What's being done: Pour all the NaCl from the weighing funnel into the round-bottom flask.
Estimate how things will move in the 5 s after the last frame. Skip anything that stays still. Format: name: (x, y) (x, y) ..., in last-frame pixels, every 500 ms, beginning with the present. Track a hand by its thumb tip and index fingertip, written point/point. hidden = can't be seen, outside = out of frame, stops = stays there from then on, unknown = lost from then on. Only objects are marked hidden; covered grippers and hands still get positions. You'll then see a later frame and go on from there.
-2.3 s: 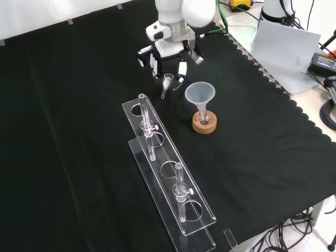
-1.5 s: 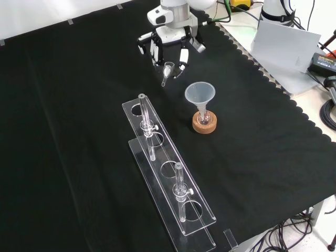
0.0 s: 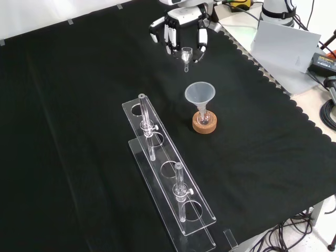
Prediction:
glass weighing funnel: (186, 58) (197, 61) (207, 64) (205, 67) (202, 65) (201, 65) (199, 67) (197, 67) (196, 67) (195, 68) (192, 69)
five-fingered robot hand: (195, 61)/(178, 57) (206, 64)/(188, 61) (216, 66)/(197, 65) (214, 70)/(195, 68) (212, 68)/(193, 67) (210, 68)/(192, 66) (208, 70)/(190, 68) (206, 70)/(188, 68) (205, 71)/(187, 68) (204, 72)/(186, 69) (201, 72)/(184, 70)

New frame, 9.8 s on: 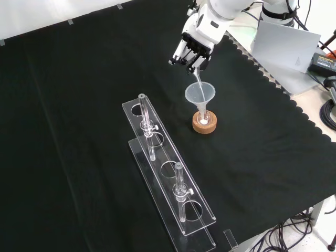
glass weighing funnel: (196, 72) (197, 72) (197, 72) (195, 73) (195, 74) (193, 73) (190, 73) (187, 74) (187, 74) (190, 74) (194, 74)
five-fingered robot hand: (202, 69)/(190, 73) (202, 69)/(190, 74) (201, 69)/(191, 74) (199, 69)/(190, 75) (199, 69)/(190, 76) (197, 68)/(190, 75) (194, 68)/(187, 75) (191, 69)/(184, 76) (191, 69)/(184, 76) (194, 68)/(186, 75) (198, 69)/(190, 75)

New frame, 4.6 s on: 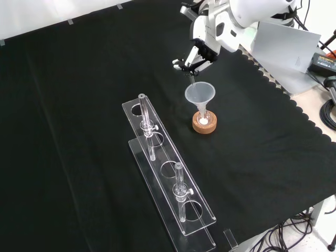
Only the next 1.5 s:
glass weighing funnel: (191, 74) (195, 74) (199, 74) (202, 71)
five-fingered robot hand: (194, 68)/(187, 75) (199, 69)/(191, 75) (203, 70)/(195, 76) (206, 66)/(195, 71)

